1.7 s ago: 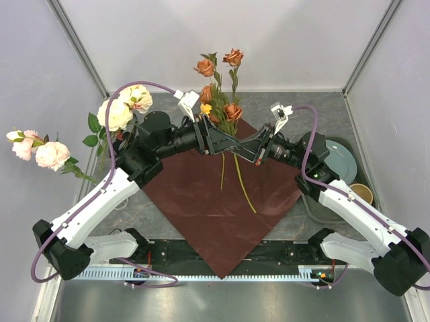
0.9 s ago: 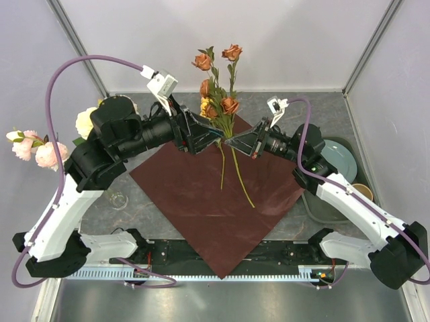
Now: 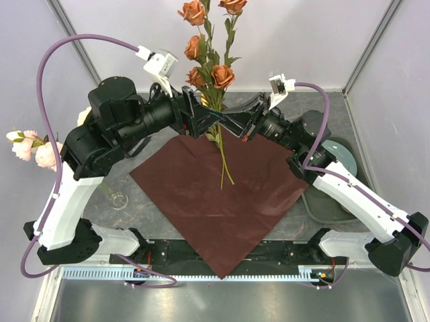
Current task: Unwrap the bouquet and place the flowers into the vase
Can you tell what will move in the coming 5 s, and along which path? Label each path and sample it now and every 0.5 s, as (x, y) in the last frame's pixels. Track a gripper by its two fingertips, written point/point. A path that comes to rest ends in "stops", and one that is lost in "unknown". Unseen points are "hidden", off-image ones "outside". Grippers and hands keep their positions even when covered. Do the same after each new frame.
orange rose stem: (212, 62) (208, 76) (203, 90) (198, 94) (150, 91) (42, 170) (41, 155) (41, 143) (37, 143) (27, 149) (14, 161)
robot's left gripper: (203, 104)/(222, 114) (205, 101)/(220, 108) (206, 121)/(217, 128) (204, 129)/(204, 129) (183, 119)/(183, 119) (68, 172)/(68, 172) (77, 164)/(77, 164) (75, 157)/(75, 157) (75, 161)/(75, 161) (53, 155)/(53, 155) (33, 164)/(33, 164)
robot's right gripper: (212, 114)/(212, 114) (208, 123)/(208, 123) (208, 139)/(208, 139) (208, 142)/(208, 141) (218, 139)/(232, 118) (261, 117)/(286, 111) (246, 127)/(270, 121) (247, 127)/(271, 122) (248, 127)/(270, 122) (244, 129)/(267, 124) (243, 130)/(265, 125)

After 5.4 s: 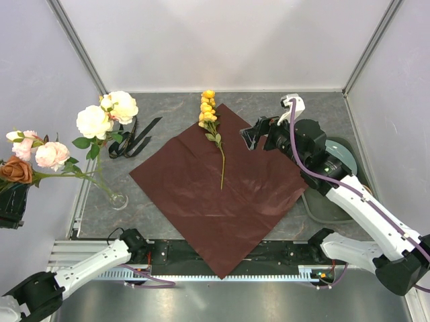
orange rose stem: (8, 172) (7, 180) (12, 178) (15, 178) (32, 156) (32, 156) (49, 149) (68, 142) (87, 140) (98, 143) (102, 146)
cream rose stem: (103, 129) (103, 129) (103, 129) (103, 129) (103, 129) (103, 129) (97, 121) (93, 115) (94, 115) (92, 112) (87, 110)
pink rose stem: (48, 156) (48, 156) (48, 156) (48, 156) (50, 156) (50, 156) (49, 152) (48, 149) (48, 154) (48, 164) (47, 170)
robot's left gripper: (28, 176)/(28, 176) (39, 183)/(39, 183) (32, 181)/(32, 181) (35, 181)/(35, 181) (55, 172)/(55, 172) (56, 172)/(56, 172) (71, 170)/(71, 170) (78, 168)/(78, 168) (90, 168)/(90, 168) (97, 171)/(97, 171) (89, 181)/(89, 181)

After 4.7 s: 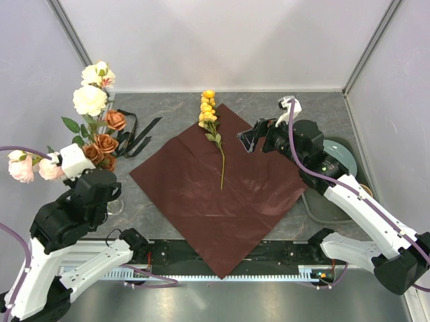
orange rose stem: (103, 145) (100, 146) (97, 148) (94, 149) (95, 152) stops
yellow flower stem: (212, 127) (212, 127) (212, 127) (212, 127) (212, 127) (212, 127) (212, 127) (208, 123) (197, 111) (189, 96) (191, 91)
cream rose stem: (91, 111) (84, 110) (76, 108) (68, 107) stops
robot's left gripper: (97, 174)/(97, 174) (88, 181)/(88, 181) (87, 180)/(91, 178) (80, 182)/(97, 173) (83, 177)/(105, 169) (118, 172)/(132, 182) (144, 175)/(154, 185) (152, 176)/(161, 183) (158, 171)/(169, 177) (187, 167)/(198, 172) (196, 169)/(201, 171)
robot's right gripper: (239, 134)/(259, 130) (239, 135)/(259, 130) (236, 139)/(255, 134) (224, 147)/(242, 142) (213, 157)/(231, 153) (206, 144)/(223, 141) (210, 140)/(224, 137) (215, 135)/(215, 135) (204, 117)/(204, 117) (189, 120)/(190, 120) (189, 121)/(189, 121)

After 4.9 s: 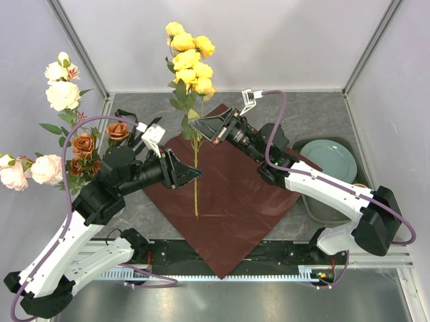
yellow flower stem: (191, 91) (197, 93) (205, 102) (208, 106) (206, 104) (193, 108) (158, 122) (123, 137) (100, 148) (77, 159) (67, 166)
robot's left gripper: (195, 169)/(201, 171) (191, 175)/(191, 175) (179, 179)/(179, 179) (177, 179)/(177, 179) (176, 177)/(176, 177) (173, 178)/(173, 178) (107, 166)/(123, 172) (76, 170)/(90, 171) (62, 177)/(75, 177) (55, 180)/(68, 179) (52, 181)/(65, 180)
robot's right gripper: (189, 121)/(189, 121) (182, 128)/(190, 125) (188, 132)/(199, 126) (200, 124)/(207, 120) (195, 128)/(200, 126) (191, 127)/(191, 127) (168, 128)/(168, 128) (115, 170)/(115, 170) (93, 167)/(93, 167) (81, 166)/(81, 166) (79, 167)/(79, 167)

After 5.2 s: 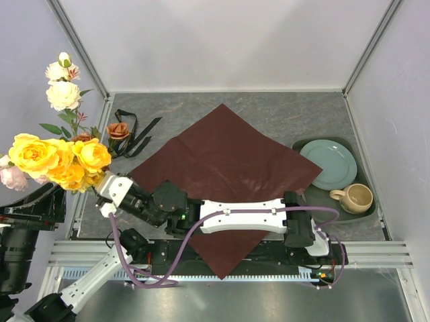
orange rose stem: (95, 153) (95, 154) (95, 154) (95, 154) (92, 156) (85, 153) (82, 154) (84, 159) (85, 155) (86, 151) (86, 151)
yellow flower stem: (66, 167) (58, 188) (59, 188) (64, 192) (68, 193) (65, 188) (63, 185) (61, 189) (61, 187) (65, 185) (67, 183)
cream rose stem: (68, 107) (68, 107) (68, 107) (68, 107) (65, 109) (48, 112) (43, 112) (49, 113) (48, 113) stops
pink rose stem: (42, 172) (42, 172) (42, 172) (42, 172) (40, 174) (38, 178) (36, 176) (33, 173) stops
robot's left gripper: (51, 182)/(64, 180) (50, 183)/(64, 181) (50, 183)/(63, 181) (47, 186)/(61, 184) (44, 190)/(58, 187) (45, 191)/(59, 188) (45, 190)/(59, 188) (46, 190)/(61, 188) (44, 190)/(61, 188) (34, 192)/(51, 192) (32, 164)/(49, 169)
robot's right gripper: (79, 169)/(79, 169) (73, 184)/(73, 184) (73, 185)/(73, 185) (72, 190)/(73, 190) (70, 194)/(71, 193) (75, 195)/(76, 194) (73, 196)/(74, 195) (75, 197)/(78, 190) (80, 205)/(90, 182) (81, 200)/(95, 173) (83, 199)/(97, 172)

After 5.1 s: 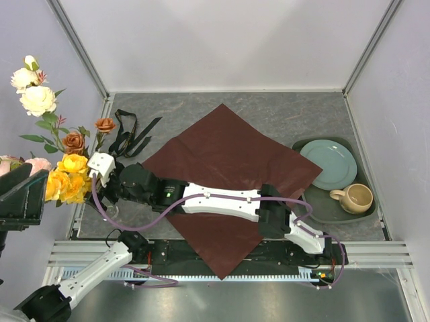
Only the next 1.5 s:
yellow flower stem: (67, 182) (71, 190) (67, 193) (59, 195)
robot's left gripper: (30, 161)/(47, 167) (96, 117)/(114, 133) (160, 100)/(178, 112) (194, 113)/(212, 119)
robot's right gripper: (83, 199)/(97, 173) (92, 196)/(107, 171) (136, 188)/(152, 166) (222, 163)/(246, 155)

